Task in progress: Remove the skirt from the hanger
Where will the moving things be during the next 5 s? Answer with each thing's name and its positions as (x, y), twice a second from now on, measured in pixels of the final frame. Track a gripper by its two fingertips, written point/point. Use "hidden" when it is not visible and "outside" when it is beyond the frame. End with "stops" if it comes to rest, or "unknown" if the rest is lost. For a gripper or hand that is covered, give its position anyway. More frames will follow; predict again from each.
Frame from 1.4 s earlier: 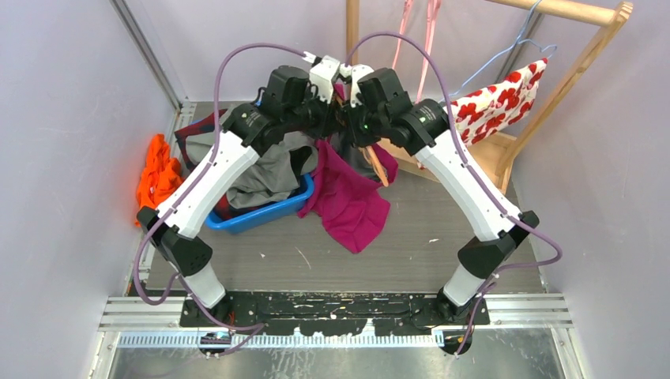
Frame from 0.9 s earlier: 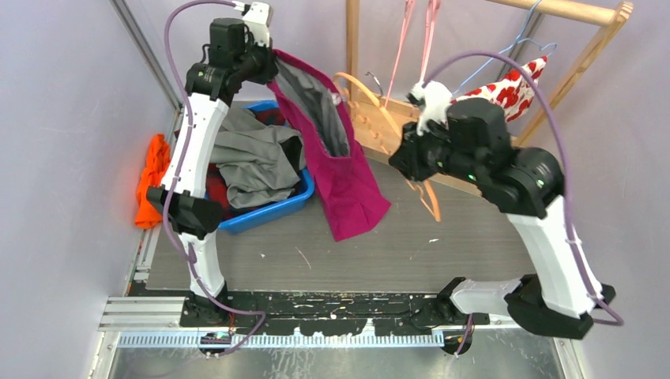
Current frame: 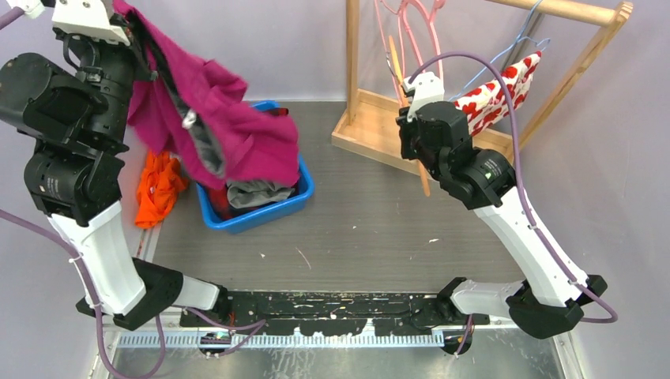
magenta skirt with grey lining: (207, 117) (218, 130) (230, 142) (241, 155) (252, 168) stops
orange hanger with wavy bar: (408, 115) (405, 110) (401, 104) (398, 99) (394, 93) (386, 62) (378, 41) (375, 38) (373, 44) (376, 41) (385, 43)
thin pink wire hanger: (389, 44) (391, 44) (392, 44) (394, 44) (395, 44) (406, 44) (422, 44) (407, 47) (387, 50) (400, 51) (412, 52)
robot's left gripper: (144, 15)/(145, 15) (220, 59)/(221, 59) (231, 130)/(232, 130) (234, 148)/(262, 145) (237, 144)/(266, 141) (232, 142)/(263, 141) (227, 155)/(259, 154) stops
robot's right gripper: (403, 132)/(408, 130) (406, 130)/(411, 129) (408, 129)/(412, 128) (410, 126)/(414, 126) (388, 119)/(392, 118) (373, 72)/(378, 71) (369, 39)/(373, 40) (369, 28)/(373, 29) (364, 29)/(367, 31) (369, 37)/(372, 39) (378, 37)/(381, 40)

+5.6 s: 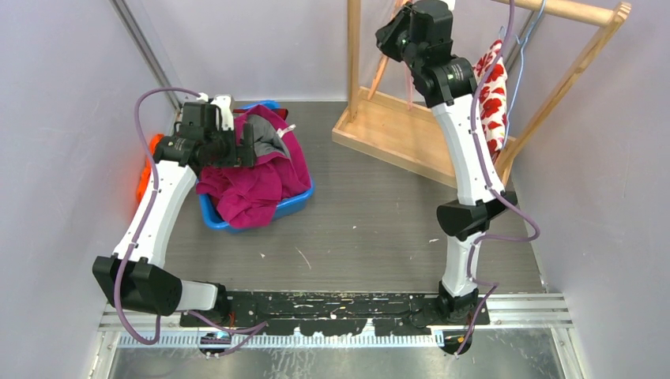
orange hanger with wavy bar: (389, 40) (377, 44) (379, 44) (381, 57) (377, 100) (372, 136) stops
robot's left gripper: (224, 160)/(256, 159) (219, 162)/(251, 162) (219, 164)/(252, 164) (220, 163)/(253, 163) (224, 166)/(256, 167) (245, 160)/(275, 163) (297, 150)/(323, 151) (338, 149)/(361, 144) (343, 163)/(364, 154) (343, 159)/(361, 151) (354, 155)/(362, 151)
robot's right gripper: (378, 33)/(382, 35) (363, 39)/(367, 41) (363, 41)/(370, 45) (366, 41)/(386, 49) (366, 42)/(390, 46) (371, 56)/(395, 59) (371, 71)/(395, 72) (374, 96)/(397, 94) (379, 103)/(402, 100) stops

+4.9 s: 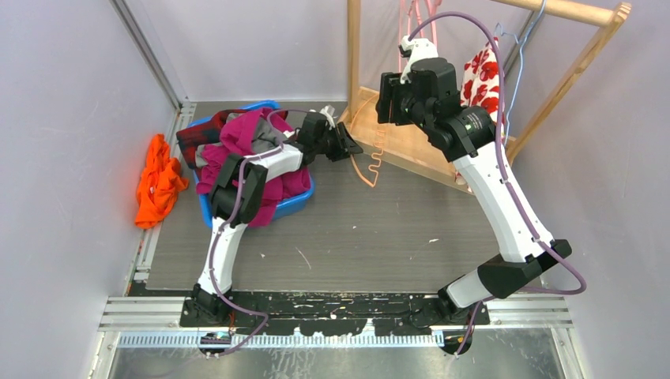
orange hanger with wavy bar: (372, 136) (374, 135) (372, 126) (363, 101) (356, 83) (348, 89) (345, 97) (347, 93) (348, 94) (349, 94) (347, 89)
thin pink wire hanger: (404, 50) (404, 50) (404, 50) (406, 50) (424, 46) (412, 152) (390, 243) stops
robot's left gripper: (354, 154)/(362, 150) (359, 156)/(360, 156) (345, 122)/(346, 122) (330, 93)/(331, 94) (326, 88)/(327, 89) (306, 99)/(307, 100) stops
robot's right gripper: (378, 107)/(400, 105) (377, 107)/(399, 105) (382, 110)/(404, 108) (381, 110)/(401, 109) (355, 113)/(371, 113) (343, 80)/(359, 81) (329, 87)/(345, 88) (315, 93)/(330, 95) (313, 86)/(327, 88) (313, 85)/(327, 88) (307, 89)/(320, 92)

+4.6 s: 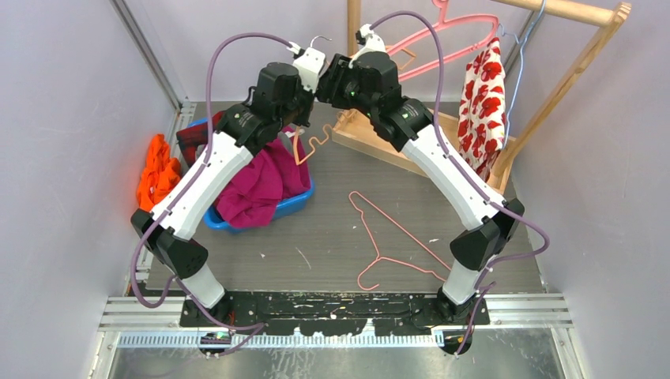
orange hanger with wavy bar: (349, 94) (347, 86) (337, 73) (351, 71) (367, 61) (368, 40) (368, 30) (370, 37) (372, 49) (368, 53) (364, 56)
robot's left gripper: (310, 105)/(311, 105) (305, 108)/(306, 108) (295, 111)/(305, 116) (223, 112)/(263, 123) (223, 113)/(263, 125) (224, 113)/(264, 124) (234, 113)/(272, 124) (236, 113)/(274, 125) (241, 115)/(279, 129) (293, 108)/(326, 123) (307, 107)/(336, 119)
robot's right gripper: (312, 87)/(326, 89) (304, 88)/(316, 91) (296, 86)/(298, 87) (310, 97)/(312, 97) (340, 55)/(342, 56) (349, 21)/(350, 23) (352, 8)/(352, 10) (353, 12)/(354, 14) (353, 30)/(354, 32) (333, 42)/(334, 44) (328, 49)/(328, 51)

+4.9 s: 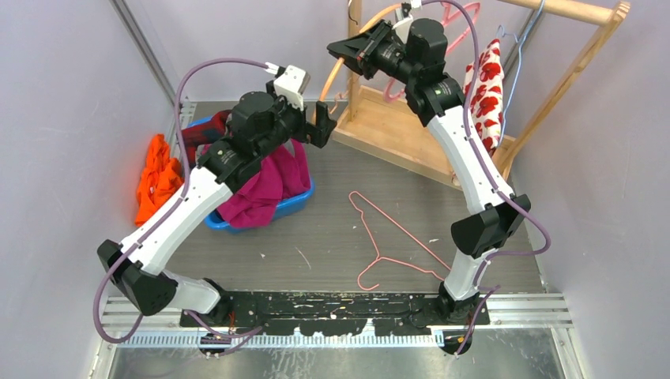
orange hanger with wavy bar: (364, 58) (361, 47) (357, 36) (379, 38) (395, 49) (395, 44) (392, 27) (397, 21) (394, 21) (389, 22) (380, 27)
robot's left gripper: (304, 106)/(335, 120) (332, 120)/(334, 120) (325, 97)/(326, 97) (349, 80)/(351, 81) (356, 98)/(357, 99) (352, 92)/(354, 93) (352, 74)/(354, 75) (362, 72)/(364, 72) (364, 67)/(365, 68) (354, 63)/(377, 76) (309, 41)/(342, 57)
robot's right gripper: (329, 48)/(329, 50) (331, 56)/(332, 58) (347, 86)/(357, 92) (377, 94)/(389, 96) (404, 91)/(417, 92) (406, 91)/(419, 92) (406, 92)/(418, 93) (409, 91)/(422, 92) (411, 91)/(423, 91) (412, 92)/(428, 93) (422, 94)/(440, 95)

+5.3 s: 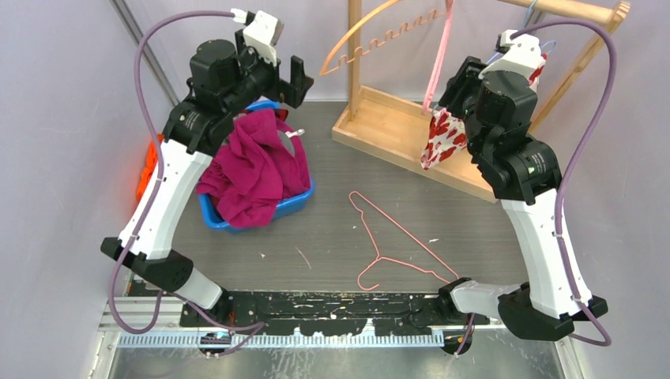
thick pink plastic hanger: (439, 52) (433, 51) (428, 46) stops
red floral cloth on blue hanger: (482, 111) (481, 111) (489, 107) (480, 104) (471, 101) (474, 109) (477, 105) (475, 110) (477, 116) stops
robot's left gripper: (278, 61)/(312, 78) (275, 116)/(305, 134) (268, 132)/(297, 151) (273, 134)/(301, 152) (278, 131)/(306, 148) (273, 139)/(301, 158) (269, 148)/(296, 166) (267, 149)/(295, 168) (266, 159)/(293, 177) (264, 169)/(291, 187) (262, 170)/(289, 188)
robot's right gripper: (453, 80)/(473, 87) (485, 60)/(503, 70) (506, 58)/(519, 71) (507, 52)/(518, 63) (519, 33)/(530, 45) (520, 36)/(532, 47) (512, 59)/(516, 62) (517, 76)/(517, 76) (517, 50)/(535, 67) (478, 57)/(499, 74) (498, 59)/(519, 76)

